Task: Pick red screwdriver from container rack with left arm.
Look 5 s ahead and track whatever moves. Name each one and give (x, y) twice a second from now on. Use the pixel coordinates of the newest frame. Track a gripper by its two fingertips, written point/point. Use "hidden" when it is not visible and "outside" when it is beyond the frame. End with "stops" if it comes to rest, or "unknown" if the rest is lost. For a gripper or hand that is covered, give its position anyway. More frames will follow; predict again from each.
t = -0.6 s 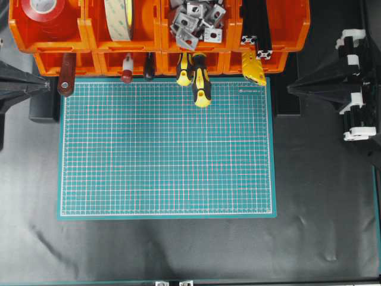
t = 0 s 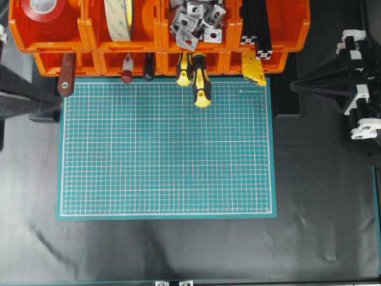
red screwdriver: (128, 56) (128, 56) (128, 56) (128, 56) (128, 56) (128, 56) (128, 56) (128, 56) (129, 66) (129, 83) (107, 149)
robot's left gripper: (61, 98)/(60, 103) (90, 128)/(89, 132) (126, 126)/(125, 130) (126, 117)/(125, 120) (131, 93)/(131, 97) (133, 71)/(129, 110) (132, 58)/(130, 98) (130, 61)/(129, 89) (128, 74)/(128, 90) (119, 102)/(119, 118) (89, 175)/(86, 187)
robot's right gripper: (296, 89)/(295, 82) (300, 90)/(299, 83) (307, 93)/(306, 87) (307, 97)/(306, 91) (309, 103)/(308, 96) (312, 110)/(310, 103) (312, 110)/(311, 103) (312, 110)/(311, 103) (314, 109)/(313, 102) (315, 109)/(314, 102) (319, 110)/(318, 104)

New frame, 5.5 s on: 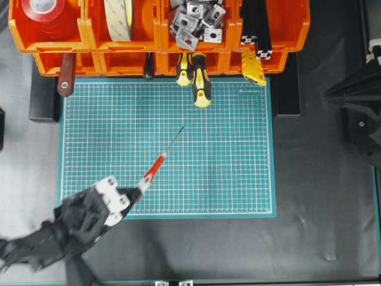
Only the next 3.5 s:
red screwdriver: (155, 167) (170, 137) (175, 137) (175, 146) (178, 149) stops
robot's left gripper: (141, 191)/(133, 199) (160, 156)/(152, 165) (167, 152)/(160, 161) (167, 145)/(148, 174) (149, 142)/(144, 185) (87, 119)/(83, 178) (15, 71)/(2, 132) (28, 55)/(22, 110)
robot's right gripper: (327, 100)/(326, 94) (329, 95)/(327, 89) (332, 96)/(330, 90) (335, 95)/(334, 89) (336, 95)/(335, 89) (338, 94)/(337, 87) stops

